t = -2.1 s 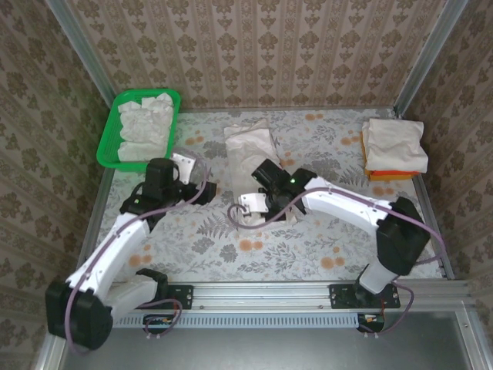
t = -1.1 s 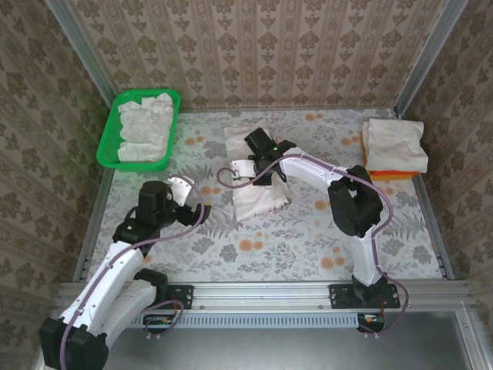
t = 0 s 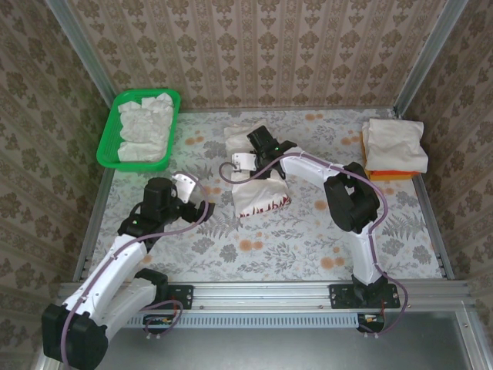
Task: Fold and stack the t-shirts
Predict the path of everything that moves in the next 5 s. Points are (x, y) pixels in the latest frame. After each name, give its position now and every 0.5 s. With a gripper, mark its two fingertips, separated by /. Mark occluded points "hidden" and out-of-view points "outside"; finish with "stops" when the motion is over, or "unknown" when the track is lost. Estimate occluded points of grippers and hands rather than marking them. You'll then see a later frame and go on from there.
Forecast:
white t-shirt with red print: (256, 169) (256, 169) (256, 169) (256, 168) (260, 174) (272, 189) (282, 195) (283, 193) (285, 190) (285, 189) (280, 185)
robot's left gripper: (187, 189)/(211, 202) (208, 187)/(230, 199) (193, 183)/(217, 189) (192, 182)/(216, 188) (192, 183)/(216, 186) (208, 178)/(228, 172) (243, 183)/(253, 180) (250, 184)/(253, 182) (254, 182)/(254, 182) stops
robot's right gripper: (254, 173)/(254, 161) (259, 171)/(269, 151) (259, 218)/(257, 200) (261, 210)/(260, 205) (263, 208)/(263, 207) (280, 227)/(280, 227) (287, 228)/(287, 228) (288, 225)/(288, 224) (288, 203)/(288, 202) (287, 180)/(287, 180) (276, 167)/(276, 167)

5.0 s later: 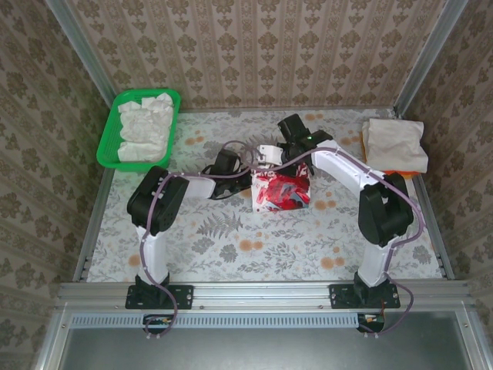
robot's left gripper: (255, 182)/(255, 182) (255, 182)/(255, 182) (255, 182)/(255, 182) (254, 182)/(255, 182) (240, 188)/(248, 185) (237, 175)/(252, 171) (245, 172)/(255, 170) (243, 172)/(262, 168) (254, 179)/(269, 176) (257, 181)/(269, 179) (259, 181)/(270, 178)
robot's right gripper: (275, 167)/(276, 167) (272, 161)/(272, 161) (271, 167)/(271, 166) (270, 169)/(277, 148) (280, 162)/(299, 143) (295, 150)/(311, 150) (295, 159)/(303, 160) (297, 155)/(316, 160) (293, 167)/(309, 175) (283, 176)/(297, 183) (275, 180)/(284, 183)

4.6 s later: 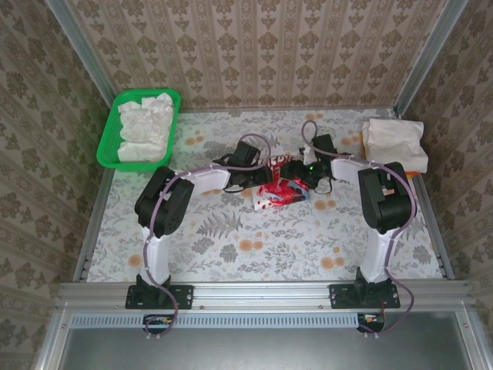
white t-shirt with red print: (279, 182) (277, 181) (290, 179) (315, 169) (340, 154) (378, 127) (394, 130) (396, 139) stops
robot's left gripper: (258, 181)/(269, 179) (258, 181)/(271, 178) (240, 182)/(263, 178) (238, 167)/(261, 174) (279, 170)/(296, 187) (292, 166)/(308, 186) stops
robot's right gripper: (280, 177)/(294, 183) (275, 181)/(281, 183) (291, 180)/(293, 180) (326, 168)/(328, 167) (347, 152)/(350, 152) (389, 121)/(392, 121) (403, 130)/(406, 130) (402, 139)/(405, 139) (397, 133)/(400, 133) (397, 139)/(400, 139) (394, 132)/(423, 131)

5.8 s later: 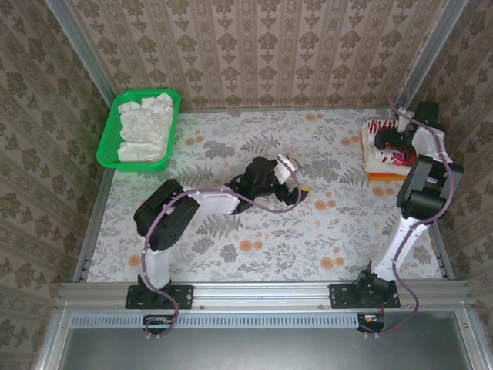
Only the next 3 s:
robot's left gripper: (292, 169)/(307, 189) (280, 163)/(297, 182) (212, 163)/(237, 176) (146, 185)/(175, 185) (146, 188)/(173, 187) (152, 178)/(178, 179) (151, 177)/(178, 177)
robot's right gripper: (378, 142)/(404, 144) (379, 128)/(408, 129) (339, 161)/(366, 162) (336, 167)/(362, 170) (329, 171)/(356, 171) stops

